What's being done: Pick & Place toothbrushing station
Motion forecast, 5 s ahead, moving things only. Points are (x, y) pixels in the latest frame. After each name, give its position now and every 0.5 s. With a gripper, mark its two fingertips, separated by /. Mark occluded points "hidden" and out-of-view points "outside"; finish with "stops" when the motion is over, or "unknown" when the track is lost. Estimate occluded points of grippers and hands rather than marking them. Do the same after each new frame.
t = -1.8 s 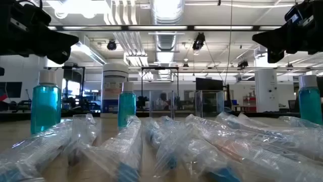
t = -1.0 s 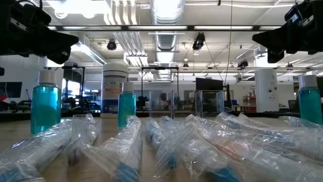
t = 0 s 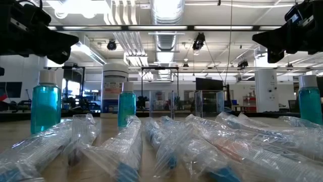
robot's left gripper: (75, 41)/(75, 41) (75, 41)/(75, 41) (78, 37)/(78, 37) (79, 19)/(79, 19) (103, 19)/(103, 19) (119, 48)/(119, 47) (127, 68)/(130, 63) (130, 82)/(131, 80) (130, 87)/(130, 86) stops

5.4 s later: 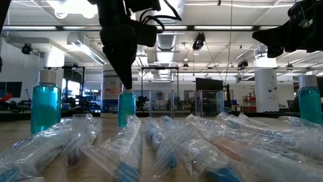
small blue mouthwash bottle: (127, 105) (135, 77) (114, 57) (102, 63) (126, 49) (157, 30) (177, 58) (182, 79) (182, 94) (180, 103) (179, 104)
robot's left gripper: (131, 88)/(131, 87) (136, 52)/(136, 49) (105, 39)/(103, 35) (91, 50)/(89, 46) (107, 22)/(106, 16) (156, 17)/(156, 15) (177, 52)/(176, 52) (181, 65)/(180, 64) (178, 81)/(178, 81) (178, 90)/(178, 90) (179, 90)/(180, 90)

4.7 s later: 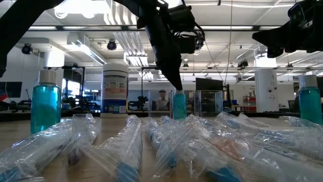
robot's left gripper: (179, 89)/(179, 89) (180, 90)/(180, 90) (177, 62)/(178, 60) (161, 7)/outside (120, 18)/(120, 17) (104, 29)/(104, 29) (92, 37)/(92, 37) (89, 57)/(89, 57) (88, 62)/(87, 62) stops
robot's right gripper: (253, 36)/(252, 36) (253, 36)/(252, 36) (253, 36)/(253, 36) (252, 38)/(252, 38) (252, 38)/(252, 38) (252, 40)/(252, 40) (250, 46)/(250, 46) (249, 48)/(249, 48) (272, 34)/(272, 34) (294, 18)/(292, 21) (308, 39)/(289, 50)

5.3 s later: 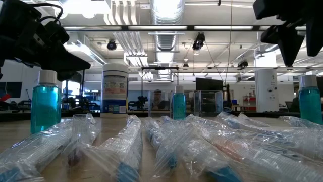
small blue mouthwash bottle: (310, 103) (310, 103) (310, 103) (308, 100) (306, 98) (278, 42) (259, 5) (265, 16) (261, 27) (246, 16) (221, 9)
robot's left gripper: (88, 62)/(87, 62) (88, 62)/(87, 62) (88, 62)/(87, 62) (88, 62)/(87, 62) (88, 62)/(87, 62) (88, 62)/(87, 62) (88, 63)/(88, 62) (88, 63)/(88, 62) (88, 63)/(88, 62) (90, 58)/(89, 58) (92, 51)/(92, 50)
robot's right gripper: (310, 57)/(289, 67) (313, 76)/(294, 82) (318, 87)/(299, 91) (315, 92)/(303, 93) (314, 89)/(305, 90) outside/(271, 4) outside/(269, 2) (279, 18)/(273, 24) (273, 31)/(269, 36) (258, 8)/(256, 13) outside/(232, 0)

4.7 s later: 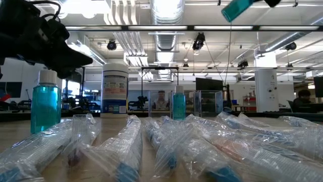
small blue mouthwash bottle: (239, 6) (209, 11) (197, 34) (185, 56) (181, 75) (181, 90) (180, 101) stops
robot's right gripper: outside (213, 4)/(212, 6) (186, 37)/(186, 39) (183, 52)/(183, 53) (183, 64)/(183, 65) (182, 82)/(182, 82) (182, 92)/(182, 92) (180, 96)/(181, 96) (179, 95)/(179, 94) (180, 86)/(180, 87) (189, 36)/(188, 42)

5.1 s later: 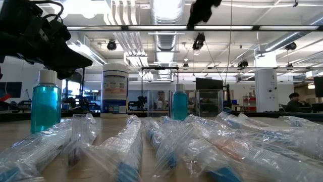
robot's left gripper: (90, 59)/(90, 58) (90, 59)/(90, 58) (91, 59)/(91, 59) (91, 45)/(91, 45) outside outside (89, 19)/(88, 9) (65, 43)/(58, 28) (56, 62)/(54, 53) (57, 74)/(56, 70) (56, 75)/(52, 71)
robot's right gripper: (190, 16)/(188, 22) outside outside (266, 8)/(266, 8) (263, 20)/(262, 21) (263, 21)/(262, 21) (262, 26)/(262, 26) stops

